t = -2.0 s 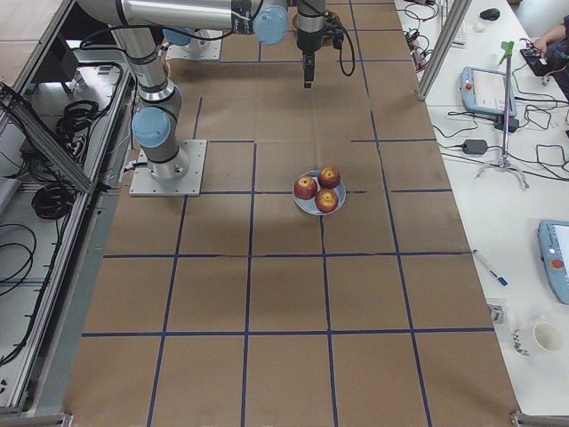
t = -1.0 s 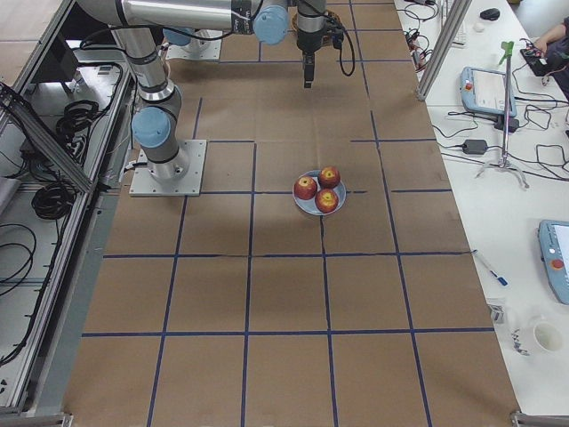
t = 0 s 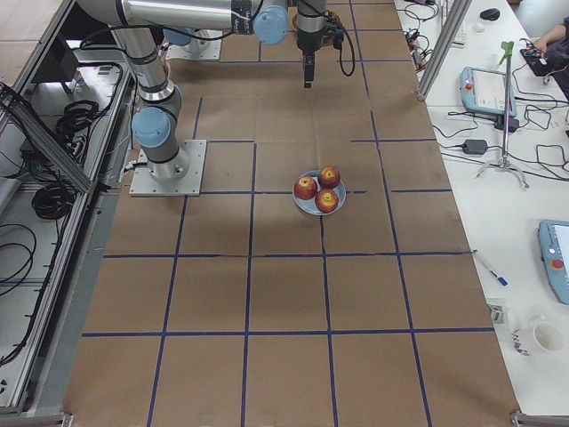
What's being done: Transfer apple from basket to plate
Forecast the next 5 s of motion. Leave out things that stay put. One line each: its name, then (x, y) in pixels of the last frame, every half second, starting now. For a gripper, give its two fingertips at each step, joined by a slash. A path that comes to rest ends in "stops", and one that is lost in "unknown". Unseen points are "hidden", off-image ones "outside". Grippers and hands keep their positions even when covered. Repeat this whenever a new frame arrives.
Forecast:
robot's left gripper: outside/(283, 1) outside/(290, 4) (311, 5)/(306, 14) (321, 15)/(316, 24) (323, 23)/(318, 32) (322, 27)/(317, 35) (322, 27)/(319, 32) (326, 21)/(324, 26) (324, 38)/(323, 45) (320, 71)/(318, 79) (318, 86)/(316, 94)

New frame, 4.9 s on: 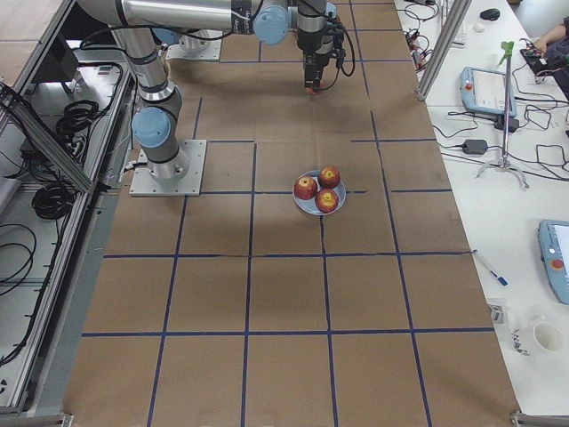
robot's left gripper: (318, 84)/(316, 92) (318, 88)/(317, 96) (319, 83)/(317, 96) (318, 56)/(316, 69) (306, 7)/(302, 19) outside stops
robot's right gripper: (307, 69)/(308, 87) (307, 69)/(308, 87) (307, 69)/(308, 87) (307, 69)/(308, 87) (309, 67)/(310, 85) (315, 59)/(316, 76) (320, 49)/(320, 64) (322, 55)/(322, 69) (319, 73)/(319, 86) (317, 83)/(317, 96) (316, 88)/(316, 99)

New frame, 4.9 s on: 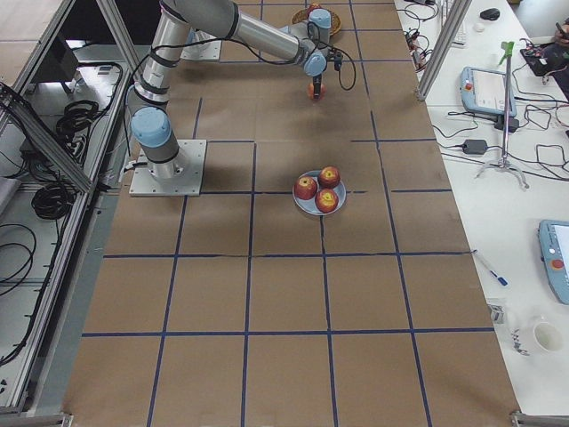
red-yellow apple: (316, 91) (321, 85) (327, 86) (331, 103) (329, 133) (326, 163) (324, 173) (323, 175) stops
robot's right gripper: (316, 87)/(316, 99) (319, 87)/(319, 95) (327, 83)/(327, 92) (335, 111)/(337, 121) (333, 147)/(336, 159) (326, 168)/(329, 180) (319, 172)/(323, 184) (322, 174)/(325, 187) (324, 161)/(330, 181) (324, 123)/(329, 144) (310, 81)/(311, 100)

